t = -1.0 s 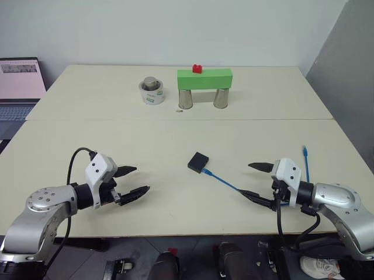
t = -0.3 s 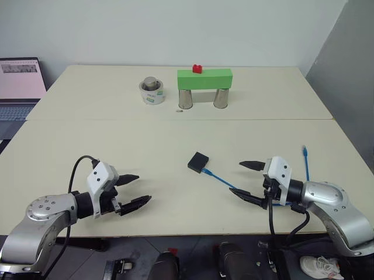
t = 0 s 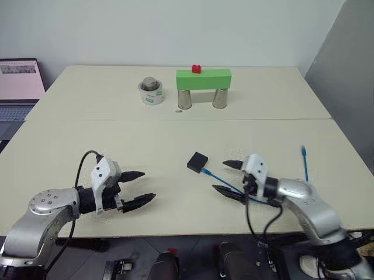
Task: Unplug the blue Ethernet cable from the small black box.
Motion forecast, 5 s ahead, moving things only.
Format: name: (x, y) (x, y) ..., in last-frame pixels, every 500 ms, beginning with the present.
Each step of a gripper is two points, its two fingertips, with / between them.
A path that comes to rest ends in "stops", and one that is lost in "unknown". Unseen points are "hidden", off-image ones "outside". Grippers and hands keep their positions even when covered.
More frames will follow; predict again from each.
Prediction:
small black box: (198, 162) (198, 162) (199, 159) (188, 163) (183, 166) (182, 168) (183, 170) (187, 174) (189, 177) (188, 180) (188, 183)
blue Ethernet cable: (266, 184) (266, 184) (269, 181) (263, 176) (260, 175) (260, 176) (262, 177) (264, 179) (265, 181) (265, 183) (265, 185)
left gripper: (145, 174)/(156, 194) (151, 172)/(160, 193) (155, 169)/(165, 184) (170, 169)/(177, 180) (181, 170)/(186, 178) (186, 171)/(189, 176) (187, 173)/(190, 179) (190, 176)/(191, 184) (191, 179)/(192, 187) (191, 182)/(191, 190) (191, 185)/(191, 194)
right gripper: (223, 163)/(212, 185) (208, 166)/(201, 178) (209, 165)/(209, 169) (202, 165)/(202, 169) (198, 167)/(199, 171) (200, 169)/(201, 179) (203, 171)/(204, 187) (203, 172)/(201, 187) (202, 175)/(200, 187) (200, 181)/(198, 188) (198, 187)/(198, 191)

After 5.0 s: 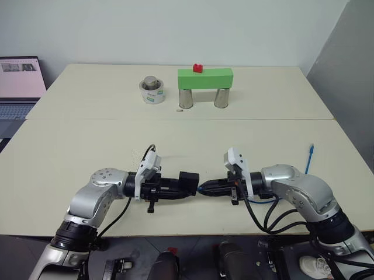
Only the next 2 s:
small black box: (188, 183) (175, 179) (169, 164) (158, 152) (148, 141)
blue Ethernet cable: (265, 185) (283, 180) (294, 168) (292, 167) (289, 167)
left gripper: (191, 185)/(191, 194) (177, 181)/(177, 188) (169, 166)/(172, 173) (149, 160)/(158, 166) (129, 154)/(145, 160)
right gripper: (198, 187)/(198, 191) (226, 170)/(224, 174) (246, 140)/(237, 150) (234, 142)/(224, 156) (222, 145)/(212, 162)

